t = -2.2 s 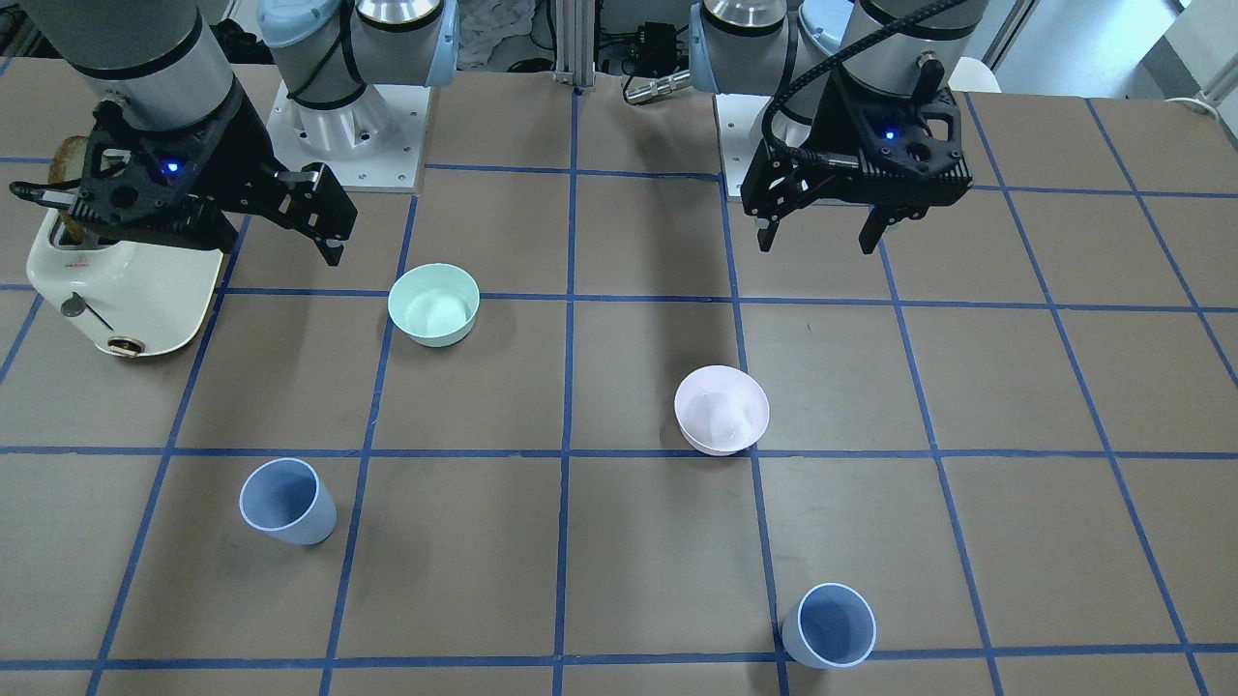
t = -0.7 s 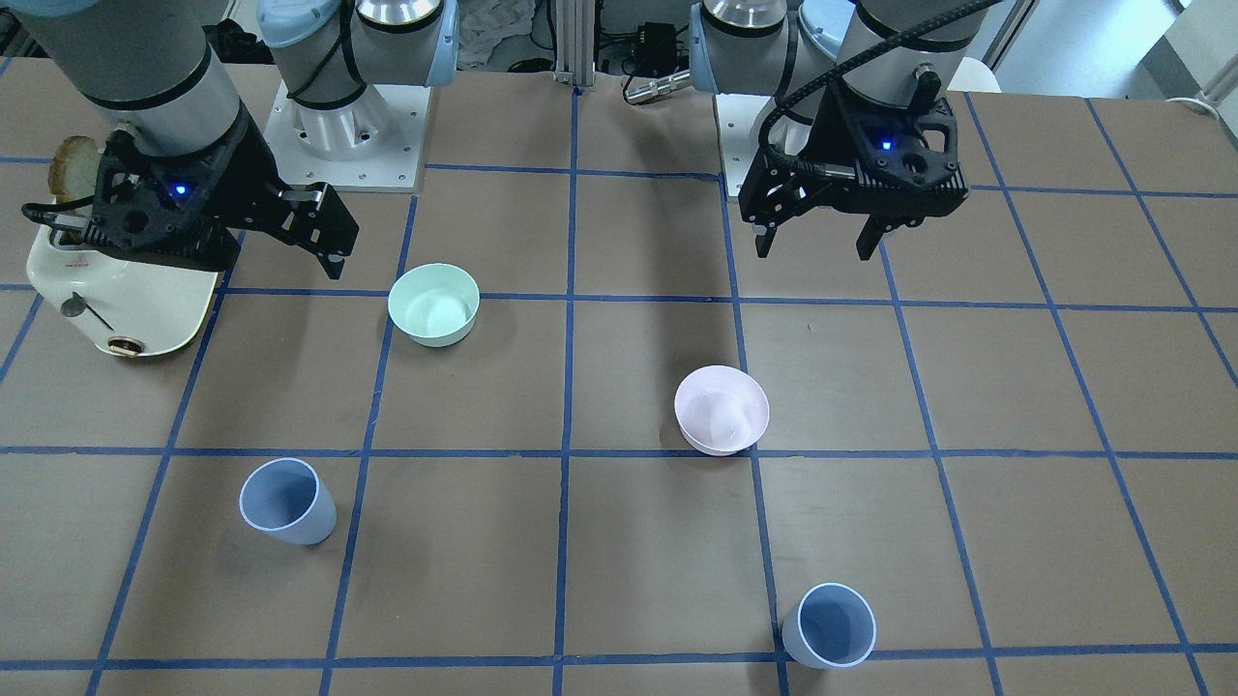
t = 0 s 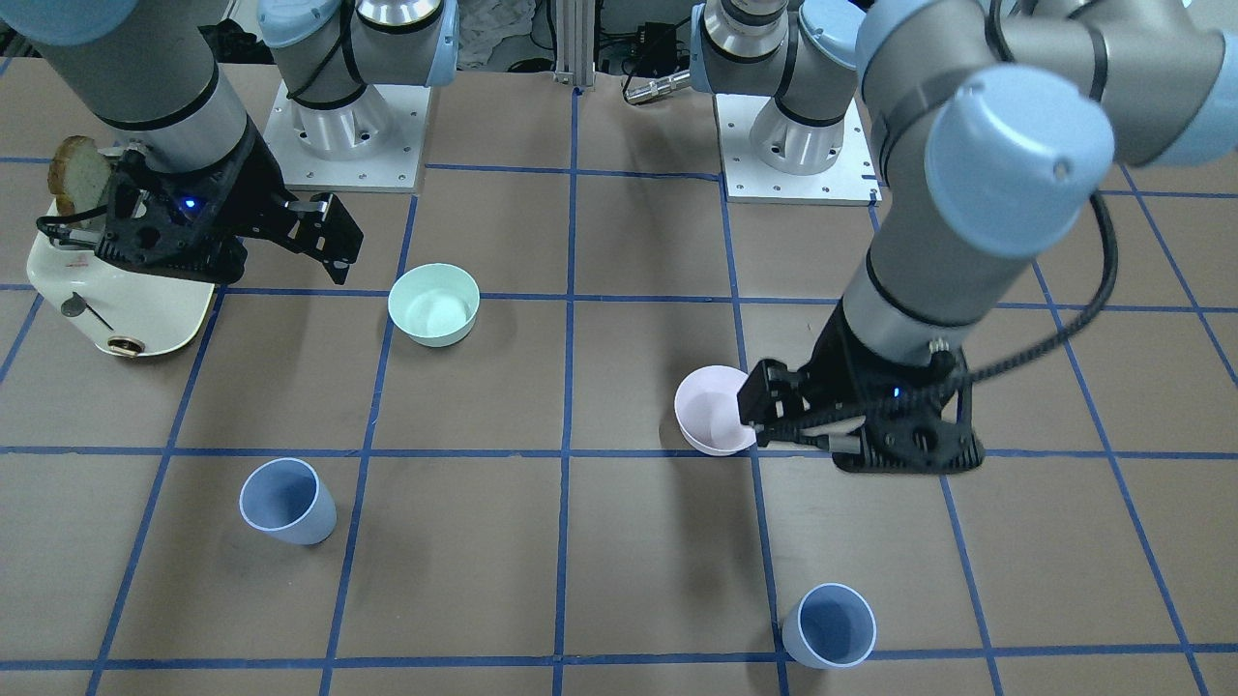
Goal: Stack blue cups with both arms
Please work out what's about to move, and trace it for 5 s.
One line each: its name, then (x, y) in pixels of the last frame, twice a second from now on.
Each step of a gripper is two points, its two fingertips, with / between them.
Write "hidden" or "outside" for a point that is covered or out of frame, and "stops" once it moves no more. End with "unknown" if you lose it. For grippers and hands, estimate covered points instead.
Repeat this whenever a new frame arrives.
blue cup: (830, 626) (830, 626) (830, 626) (814, 622) (792, 615) (737, 583) (646, 507) (608, 424) (577, 351) (572, 320) (570, 302)
robot's left gripper: (858, 436)/(761, 434) (845, 606)/(752, 603) (831, 625)/(750, 623) (800, 622)/(766, 621) (786, 609)/(782, 609) (708, 564)/(704, 563) (606, 503)/(602, 503) (536, 416)/(533, 417) (540, 341)/(536, 341) (531, 311)/(528, 312) (542, 293)/(539, 293)
robot's right gripper: (341, 276)/(248, 264) (347, 279)/(255, 267) (347, 280)/(256, 267) (347, 280)/(256, 267) (344, 280)/(252, 268) (325, 293)/(230, 284) (274, 362)/(180, 362) (262, 472)/(171, 478) (279, 510)/(192, 522) (290, 505)/(211, 518) (284, 495)/(252, 500)

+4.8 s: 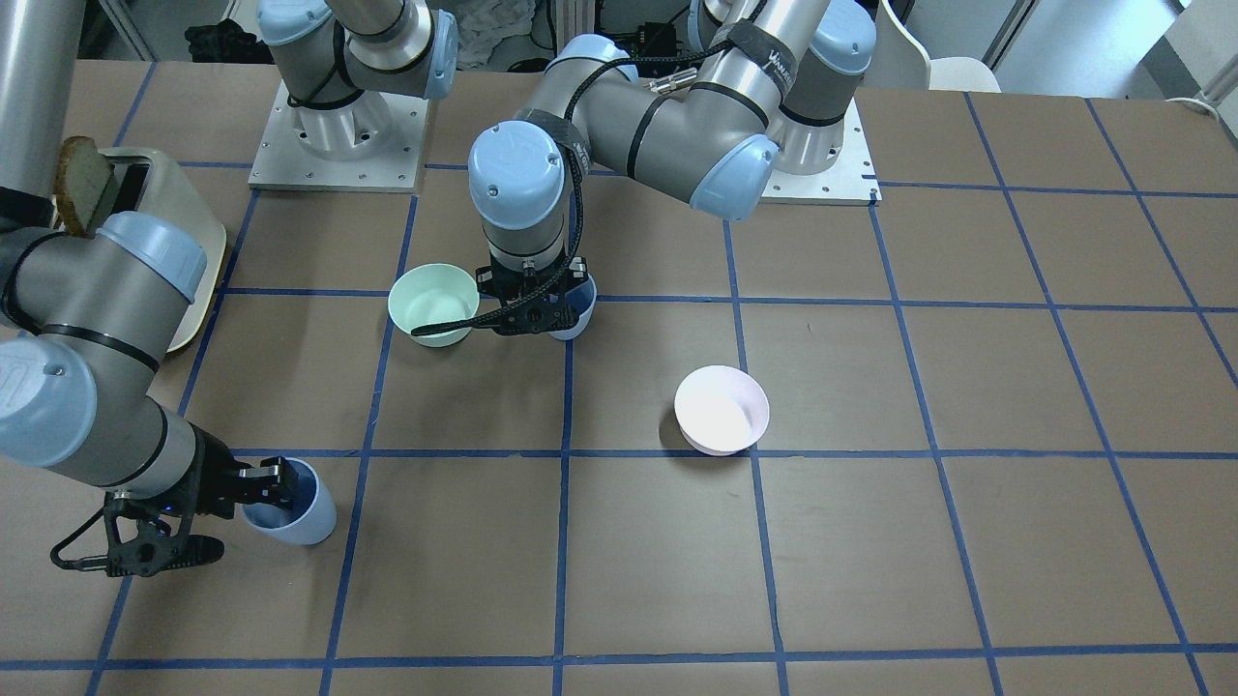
blue cup: (288, 501) (302, 471) (316, 441) (357, 395) (439, 323) (516, 257) (558, 253) (583, 254) (579, 262) stops
robot's left gripper: (536, 299)/(533, 300) (545, 292)/(540, 293) (560, 286)/(515, 290) (616, 265)/(538, 273) (771, 274)/(681, 263) (841, 266)/(748, 257) stops
robot's right gripper: (291, 500)/(230, 510) (269, 490)/(264, 491) (270, 470)/(265, 471) (316, 403)/(312, 404) (387, 333)/(383, 334) (483, 255)/(479, 256) (545, 245)/(541, 246) (553, 249)/(550, 250) (551, 251)/(548, 251) (564, 249)/(533, 253) (548, 269)/(469, 274)

